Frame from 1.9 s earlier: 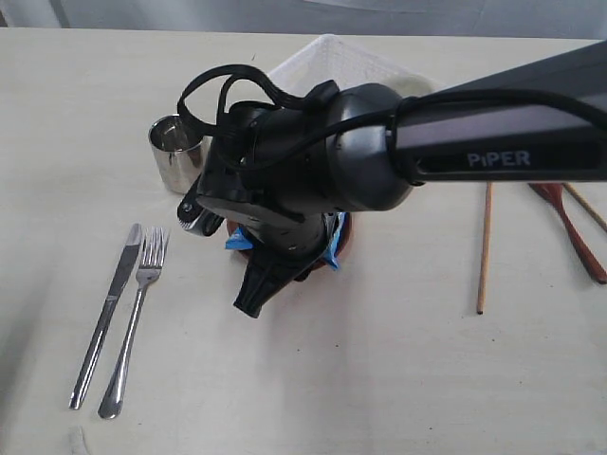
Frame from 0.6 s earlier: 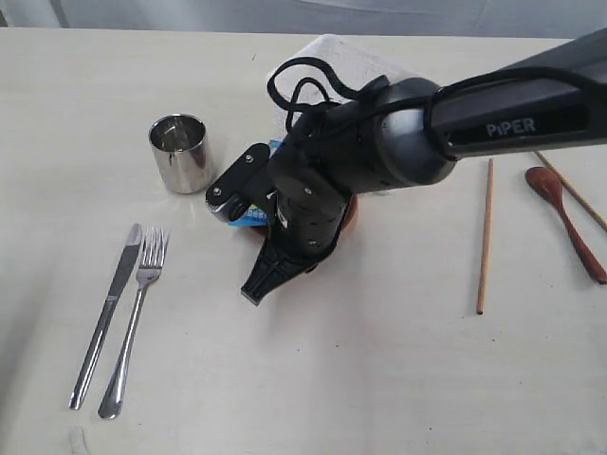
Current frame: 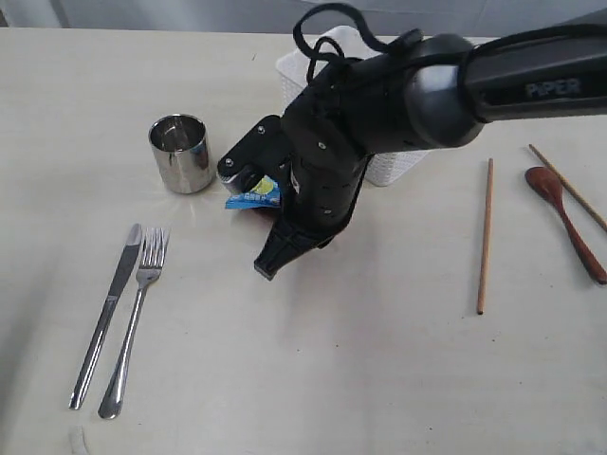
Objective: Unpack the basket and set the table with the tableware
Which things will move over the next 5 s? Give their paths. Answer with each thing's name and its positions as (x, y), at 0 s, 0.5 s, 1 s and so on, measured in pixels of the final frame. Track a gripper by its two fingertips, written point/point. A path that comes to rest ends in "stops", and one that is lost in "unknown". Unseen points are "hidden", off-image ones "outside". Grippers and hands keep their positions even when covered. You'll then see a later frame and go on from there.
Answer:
white ceramic bowl: hidden (398, 109) (398, 109) (396, 111) (393, 113) (392, 115) (393, 115) (393, 114) (392, 114) (385, 117) (389, 91)
blue Lay's chip bag: (289, 173) (289, 173) (289, 173) (289, 173) (289, 173) (289, 173) (289, 173) (289, 173) (288, 174) (282, 177) (278, 178)
robot's right gripper: (313, 237)/(313, 237) (398, 134)/(424, 123) (424, 89)/(465, 80) (417, 108)/(453, 100) (410, 109)/(442, 103) (404, 124)/(436, 119) (397, 124)/(429, 117) (402, 90)/(435, 84) (413, 123)/(445, 117) (415, 130)/(427, 127) (423, 85)/(426, 84)

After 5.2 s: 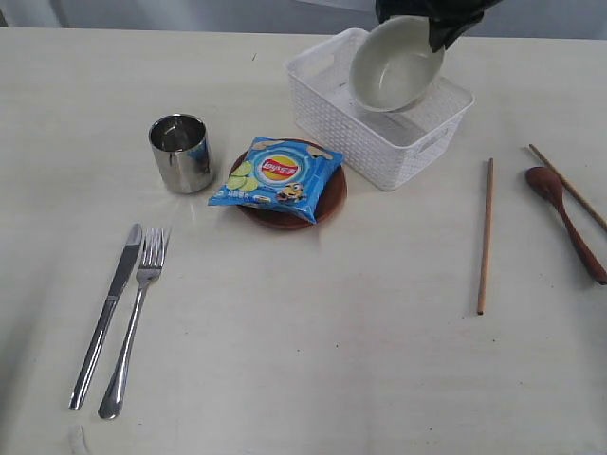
white ceramic bowl: (396, 64) (392, 20) (344, 165) (260, 305) (258, 323) (263, 322) stops
robot's right gripper: (436, 47)/(439, 47) outside (402, 166)/(406, 166) (310, 285)/(314, 284) (300, 300)/(317, 296) (337, 277)/(372, 261) (494, 248)/(536, 244) (465, 250)/(502, 248) (557, 232)/(594, 226) (546, 224)/(578, 214) (554, 222)/(564, 219)

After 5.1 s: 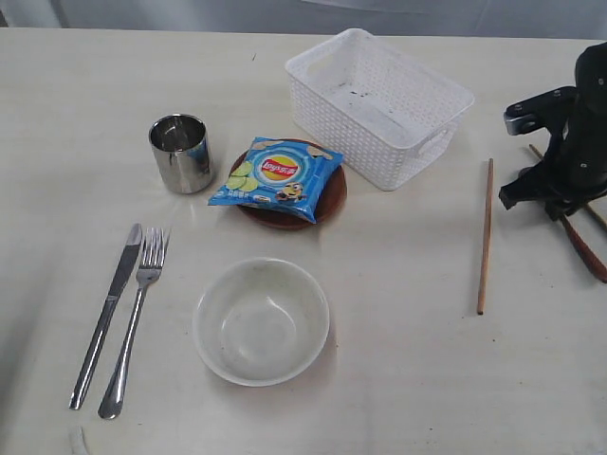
dark red wooden spoon: (564, 220) (494, 211) (419, 202) (330, 279) (314, 314) (314, 320) (307, 325) stops
wooden chopstick: (486, 236) (486, 236) (486, 236) (486, 236) (486, 236) (486, 236) (486, 236) (486, 236) (486, 236) (486, 236) (422, 261)
robot's right gripper: (551, 221)/(561, 217) (531, 167)/(541, 163) (425, 174)/(434, 165) (313, 290)/(319, 278) (299, 317)/(304, 304) (300, 320)/(304, 308) (294, 324)/(310, 281) (428, 207)/(468, 183) (496, 237)/(538, 241) (474, 252)/(503, 255) (500, 234)/(507, 234)

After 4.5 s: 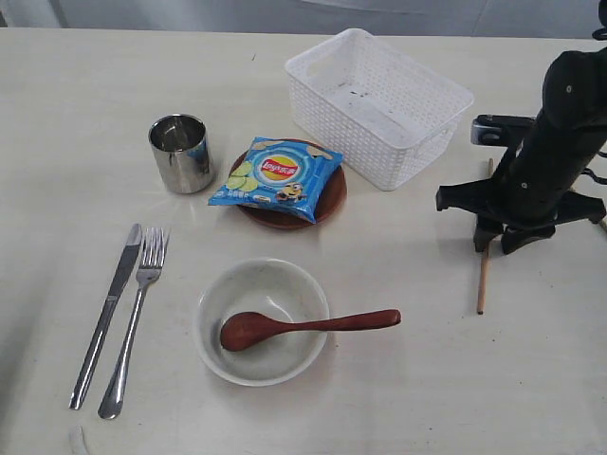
wooden chopstick: (486, 236) (422, 261) (359, 287) (277, 322) (260, 318) (250, 326) (249, 323) stops
robot's right gripper: (474, 252)/(503, 255) (500, 234)/(507, 234) (385, 287)/(393, 287) (275, 338)/(282, 337) (258, 323)/(266, 322) (246, 329)/(253, 328) (245, 328)/(253, 327) (239, 330)/(259, 329) (229, 242)/(279, 230) (574, 147)/outside outside

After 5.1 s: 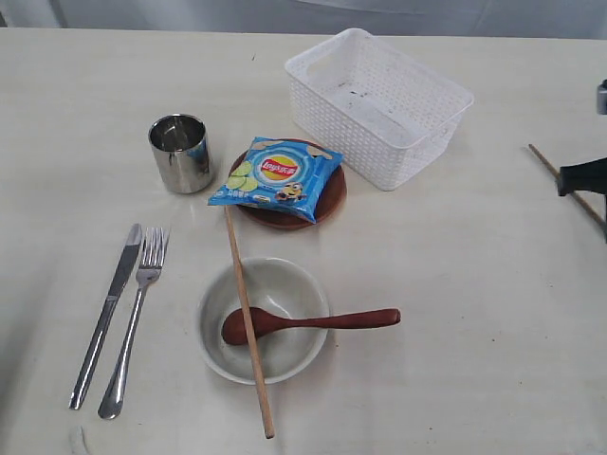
wooden chopstick: (574, 192) (574, 192) (575, 192) (584, 191) (529, 213) (498, 216) (441, 205) (376, 204) stops
robot's right gripper: outside (600, 226)/outside (576, 226)/outside (605, 233)/outside (506, 230)/(508, 230) (508, 208)/(510, 208) (469, 210)/(469, 210) (437, 187)/(481, 205) (377, 196)/(413, 223) (365, 206)/(390, 226) (355, 209)/(376, 226)

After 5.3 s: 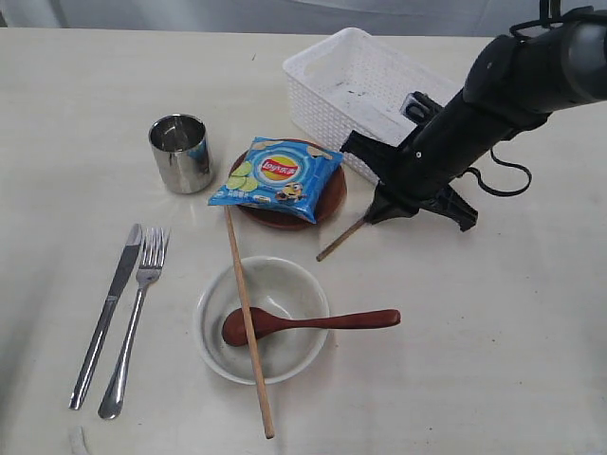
wooden chopstick: (377, 209) (423, 252) (489, 285) (489, 282) (490, 282) (494, 283) (502, 277) (432, 275) (320, 296) (278, 313) (276, 313)
robot's right gripper: (373, 233)/(374, 234) (424, 271)/(425, 271) (500, 299)/(500, 299) (489, 275)/(499, 275) (459, 267)/(507, 276) (472, 279)/(519, 294) (496, 285)/(503, 287) (482, 245)/(489, 246) (280, 302)/(286, 301) (267, 300)/(273, 299) (237, 288)/(279, 281)

